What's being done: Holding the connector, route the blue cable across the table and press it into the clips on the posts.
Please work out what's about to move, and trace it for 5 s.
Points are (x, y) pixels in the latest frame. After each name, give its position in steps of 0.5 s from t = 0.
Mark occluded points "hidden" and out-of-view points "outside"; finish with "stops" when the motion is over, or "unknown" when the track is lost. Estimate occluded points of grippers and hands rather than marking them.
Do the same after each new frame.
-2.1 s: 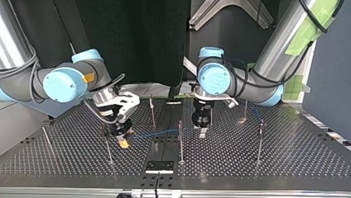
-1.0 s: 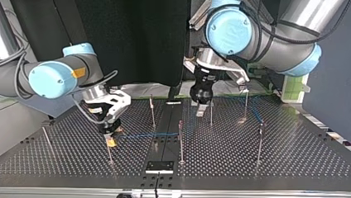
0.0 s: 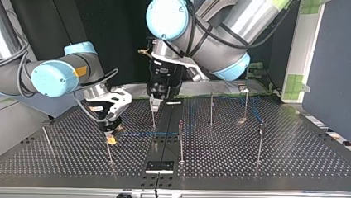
blue cable with connector: (199, 114) (199, 114) (199, 114) (199, 114) (199, 115) (199, 115) (199, 115) (200, 113) (200, 110) (200, 108) (200, 106)
robot's left gripper: (154, 106) (156, 119) (155, 127) (153, 134) (155, 139) (156, 141) (160, 140) (162, 132) (160, 122) (165, 117) (166, 108)
robot's right gripper: (116, 135) (116, 135) (116, 135) (116, 135) (116, 135) (116, 135) (116, 135) (120, 133) (124, 122) (127, 110) (130, 99)

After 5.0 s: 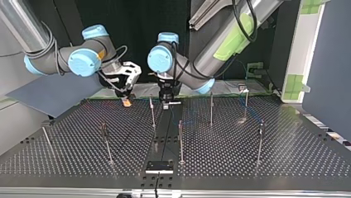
robot's left gripper: (166, 108) (167, 94) (169, 85) (165, 92) (166, 100) (168, 109) (169, 115) (169, 116) (167, 107) (165, 103) (162, 98)
robot's right gripper: (130, 99) (134, 92) (134, 92) (130, 96) (130, 97) (125, 100) (120, 104) (117, 111) (119, 110) (122, 108) (123, 107)

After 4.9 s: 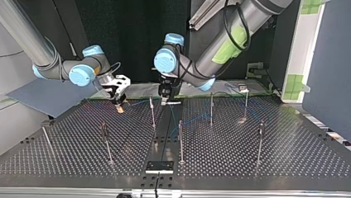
robot's left gripper: (163, 101) (152, 85) (141, 74) (140, 75) (136, 84) (131, 97) (134, 108) (137, 106) (135, 104) (135, 106) (131, 107)
robot's right gripper: (124, 107) (120, 107) (111, 109) (110, 106) (109, 106) (109, 106) (108, 107) (108, 107) (108, 107) (107, 108) (103, 112)

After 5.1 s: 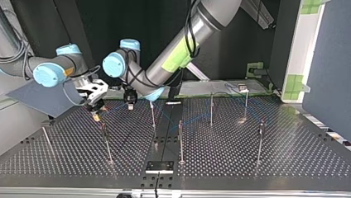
blue cable with connector: (189, 109) (186, 109) (183, 110) (182, 111) (181, 113) (180, 114) (180, 115) (181, 113) (181, 111) stops
robot's left gripper: (131, 108) (127, 112) (121, 113) (119, 121) (124, 136) (129, 143) (126, 138) (128, 131) (115, 123) (110, 108) (114, 107)
robot's right gripper: (101, 114) (87, 118) (74, 123) (74, 123) (76, 126) (74, 128) (72, 129) (73, 129) (75, 128) (79, 128) (79, 128)

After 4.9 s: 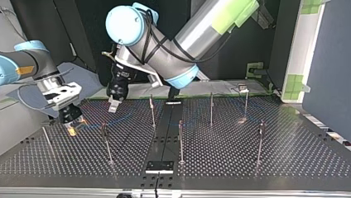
robot's left gripper: (113, 106) (122, 108) (129, 103) (139, 94) (150, 79) (161, 63) (170, 56) (179, 42) stops

